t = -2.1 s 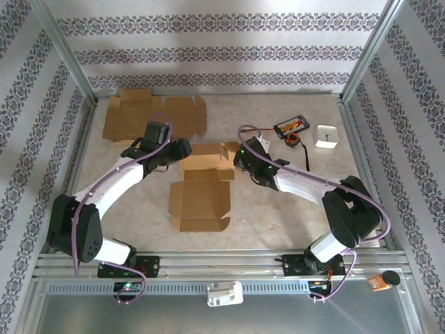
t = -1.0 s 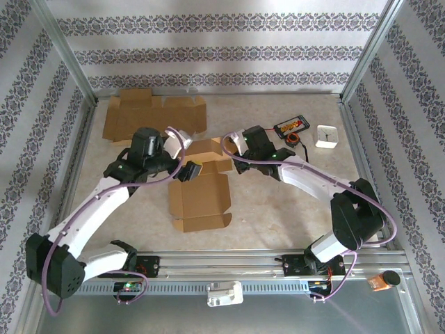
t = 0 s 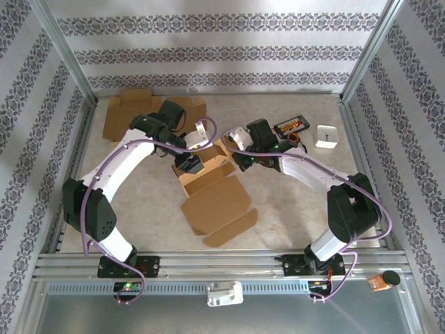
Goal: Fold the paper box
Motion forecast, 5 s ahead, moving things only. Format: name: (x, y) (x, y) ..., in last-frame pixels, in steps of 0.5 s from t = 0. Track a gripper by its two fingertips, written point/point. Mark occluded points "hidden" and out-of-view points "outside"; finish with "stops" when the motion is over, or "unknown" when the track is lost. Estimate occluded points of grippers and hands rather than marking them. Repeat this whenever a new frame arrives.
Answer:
robot's left gripper: (200, 157)/(204, 169) (200, 160)/(203, 170) (203, 160)/(206, 170) (204, 161)/(206, 170) (204, 161)/(206, 170) (205, 159)/(208, 168) (207, 161)/(210, 171) (211, 164)/(213, 174) stops
robot's right gripper: (234, 156)/(234, 156) (237, 148)/(247, 144) (235, 176)/(243, 176) (229, 174)/(241, 174) (228, 172)/(234, 173) (216, 173)/(223, 174) (216, 180)/(225, 181) (228, 165)/(242, 164) (220, 164)/(228, 167) (234, 165)/(249, 165) (240, 162)/(255, 160)

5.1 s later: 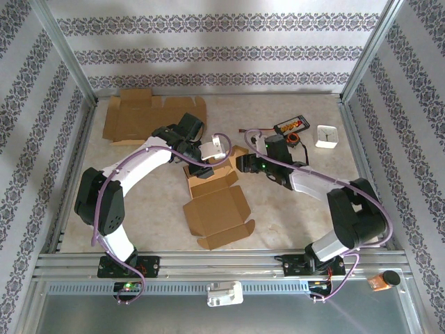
brown cardboard box: (217, 197) (220, 193) (224, 189) (223, 178) (219, 161) (218, 155) (221, 155) (221, 158) (215, 165) (213, 167) (212, 172)
robot's left gripper: (211, 163)/(213, 173) (207, 154)/(216, 174) (202, 177)/(210, 179) (227, 190)/(227, 190) (231, 186)/(231, 186) (225, 180)/(225, 180) (235, 182)/(235, 182) (238, 182)/(238, 182) (238, 184)/(239, 184) (209, 169)/(220, 169) (172, 170)/(184, 168)
robot's right gripper: (238, 160)/(251, 158) (239, 162)/(240, 162) (245, 161)/(246, 160) (262, 161)/(262, 161) (262, 163)/(262, 163) (261, 163)/(261, 163) (260, 164)/(261, 164) (254, 162)/(255, 163) (244, 166)/(245, 167) stops

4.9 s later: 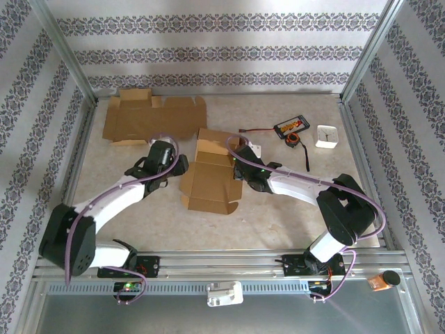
brown cardboard box: (213, 171) (210, 174) (213, 173) (222, 175) (221, 175) (220, 174) (222, 173) (223, 172) (223, 172) (225, 170) (227, 168)
robot's left gripper: (172, 163)/(184, 161) (181, 183)/(187, 181) (186, 182)/(191, 180) (187, 177)/(202, 174) (185, 151)/(197, 145) (195, 149)/(202, 144) (194, 147)/(201, 143) (196, 146)/(203, 142) (198, 146)/(205, 142) stops
robot's right gripper: (243, 168)/(244, 168) (241, 167)/(242, 167) (233, 166)/(235, 166) (233, 167)/(236, 167) (233, 167)/(236, 167) (229, 166)/(235, 166) (228, 159)/(245, 154) (266, 151)/(281, 142) (243, 156)/(250, 143) (233, 151)/(239, 138) (230, 138)/(234, 132)

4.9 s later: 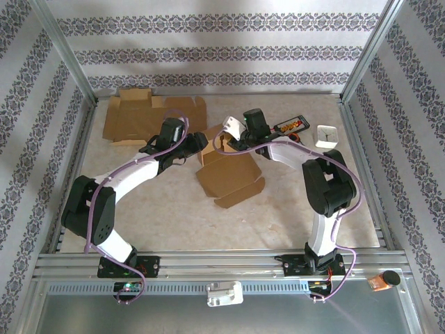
brown cardboard box: (227, 166) (227, 176) (220, 190) (217, 194) (216, 192) (221, 188) (236, 182) (250, 177) (241, 181) (238, 184) (238, 184)
robot's left gripper: (199, 145)/(206, 141) (178, 136)/(193, 130) (168, 162)/(187, 159) (180, 168)/(191, 165) (180, 167)/(191, 164) (177, 165)/(191, 161) (146, 153)/(166, 153) (143, 162)/(164, 162) (145, 166)/(165, 166) (157, 170)/(176, 171) (185, 169)/(199, 173)
robot's right gripper: (230, 141)/(235, 133) (221, 141)/(222, 140) (215, 163)/(216, 162) (212, 171)/(217, 167) (211, 163)/(213, 161) (212, 162)/(213, 161) (238, 131)/(238, 130) (226, 177)/(225, 177) (219, 197)/(211, 194) (216, 186)/(211, 171) (262, 174)/(284, 168)

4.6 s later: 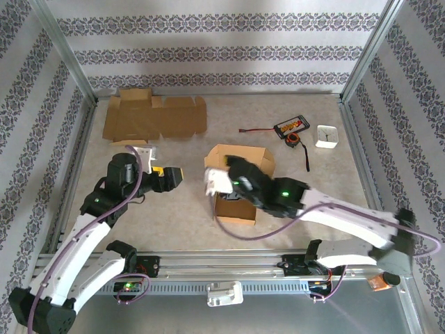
brown cardboard box: (238, 184) (238, 184) (238, 184) (236, 184) (232, 183) (225, 176) (221, 162) (220, 160) (222, 161) stops
robot's left gripper: (164, 170)/(182, 172) (190, 168)/(204, 174) (203, 160)/(215, 172) (211, 156)/(219, 166) (204, 159)/(211, 165) (196, 159)/(197, 160) (197, 147)/(200, 148) (199, 152)/(202, 153) (197, 163)/(202, 164) (194, 169)/(203, 170) (185, 145)/(201, 148)
robot's right gripper: (220, 182)/(224, 162) (264, 173)/(286, 170) (257, 172)/(273, 168) (261, 169)/(271, 166) (260, 170)/(266, 168) (252, 160)/(253, 160) (243, 144)/(244, 144) (235, 145)/(237, 144) (239, 161)/(242, 160) (236, 167)/(251, 161) (240, 137)/(258, 131)

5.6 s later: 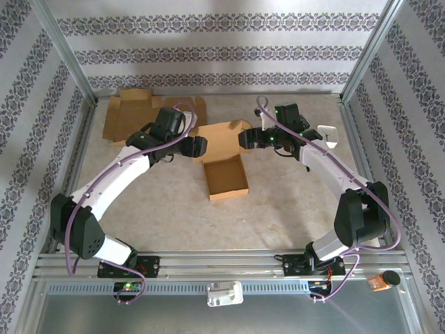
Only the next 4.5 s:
brown cardboard box: (223, 159) (221, 161) (220, 162) (220, 162) (220, 164) (220, 166) (218, 170) (218, 176) (216, 180) (214, 184)
robot's left gripper: (186, 142)/(203, 146) (191, 140)/(205, 144) (193, 148)/(204, 150) (194, 150)/(203, 150) (197, 154)/(202, 153) (198, 157)/(200, 157) (199, 161)/(202, 161) (200, 171)/(203, 171) (197, 187)/(201, 186) (194, 191)/(202, 191)
robot's right gripper: (239, 139)/(253, 136) (236, 139)/(247, 136) (236, 140)/(246, 139) (236, 144)/(244, 143) (236, 147)/(240, 146) (235, 152)/(238, 152) (235, 157)/(238, 156) (234, 163)/(237, 162) (233, 183)/(239, 182) (236, 187)/(250, 184)

